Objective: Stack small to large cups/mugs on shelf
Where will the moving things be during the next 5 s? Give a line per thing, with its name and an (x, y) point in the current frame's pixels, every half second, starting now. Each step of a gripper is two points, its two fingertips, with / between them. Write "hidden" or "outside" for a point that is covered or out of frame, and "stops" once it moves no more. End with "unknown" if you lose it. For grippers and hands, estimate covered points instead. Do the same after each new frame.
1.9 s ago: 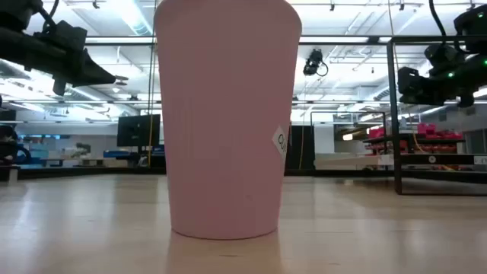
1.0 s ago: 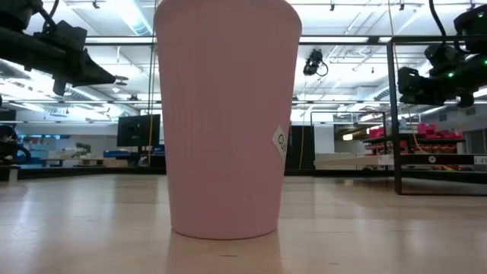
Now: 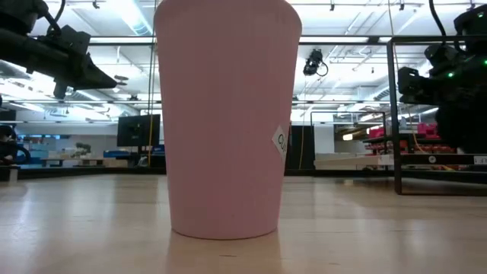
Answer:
robot's left gripper: (116, 88)/(117, 87) (117, 84)/(117, 83) (117, 81)/(118, 80) (119, 66)/(119, 65) (107, 10)/(106, 8) outside outside outside outside stops
robot's right gripper: (402, 101)/(406, 102) (402, 101)/(406, 102) (402, 101)/(406, 102) (397, 89)/(400, 92) (400, 15)/(400, 20) outside outside outside outside outside outside

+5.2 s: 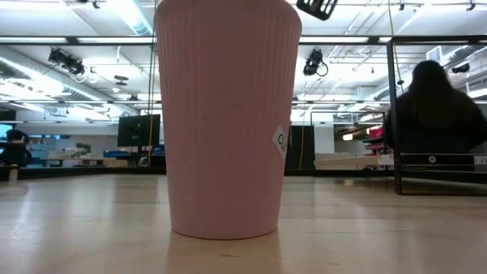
pink ribbed cup: (227, 113) (227, 113) (227, 113) (227, 113) (227, 113) (258, 111) (291, 116) (342, 123) (355, 125) stops
robot's left gripper: outside outside outside outside outside (160, 64)/(161, 60) (219, 66)/(220, 64) (274, 79)/(276, 76) (289, 101)/(290, 99) (272, 131)/(272, 130) (263, 137)/(264, 136)
robot's right gripper: outside outside outside outside outside outside (379, 2)/(367, 20) (370, 8)/(360, 25) (366, 22)/(358, 37) (389, 9)/(377, 27) outside

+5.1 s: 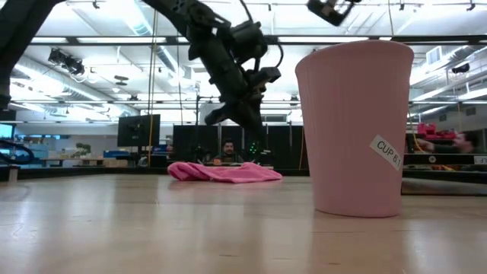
pink ribbed cup: (355, 125) (355, 125) (355, 125) (355, 125) (368, 124) (350, 80) (348, 8) (362, 6) (382, 33) (425, 84) (434, 101)
robot's left gripper: (260, 137)/(262, 136) (249, 140)/(250, 140) (249, 141)/(250, 140) (249, 141)/(250, 140) (249, 141)/(250, 140) (249, 141)/(250, 140) (249, 141)/(250, 140) (249, 141)/(250, 140) (250, 140)/(251, 140) (253, 139)/(254, 139) (254, 139)/(255, 138)
robot's right gripper: outside (346, 59)/(335, 71) (347, 71)/(332, 85) (347, 91)/(333, 104) (338, 96)/(335, 99) (326, 68)/(326, 69) outside (364, 5)/(364, 5) (382, 25)/(382, 25) (418, 74)/(418, 74) (427, 90)/(427, 90)

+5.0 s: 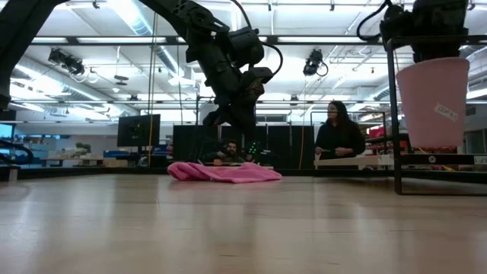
pink ribbed cup: (434, 101) (441, 110) stops
robot's right gripper: (427, 90)/(427, 90) (435, 95)/(435, 95) (437, 94)/(437, 97) (424, 62)/(425, 68) outside outside outside outside outside outside outside

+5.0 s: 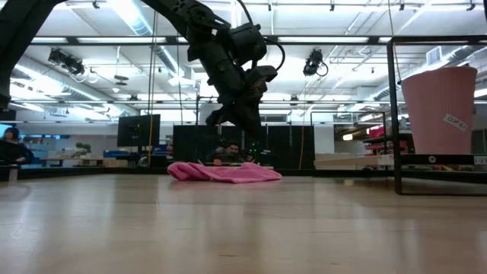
orange cup: hidden hidden hidden hidden hidden hidden hidden (339, 31) (378, 65) (392, 87) (390, 100)
robot's right gripper: outside outside outside outside outside outside outside (346, 26)/(346, 26) (379, 58)/(379, 58) (400, 85)/(400, 85) (402, 91)/(402, 91)

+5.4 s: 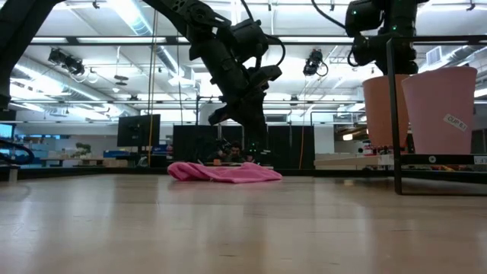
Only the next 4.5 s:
orange cup: (387, 110) (389, 115) (390, 120) stops
robot's left gripper: (263, 136)/(265, 135) (263, 136)/(266, 134) (263, 136)/(266, 134) (263, 136)/(266, 134) (263, 136)/(266, 134) (265, 135)/(267, 133) (281, 63)/(282, 62) (211, 19)/(211, 19) outside outside
robot's right gripper: (391, 98)/(391, 98) (395, 104)/(396, 104) (392, 109)/(392, 109) (392, 109)/(393, 110) (388, 103)/(390, 106) (380, 70)/(382, 73) (389, 32)/(391, 37) (398, 11)/(399, 17) (400, 2)/(400, 9) (400, 3)/(400, 9)

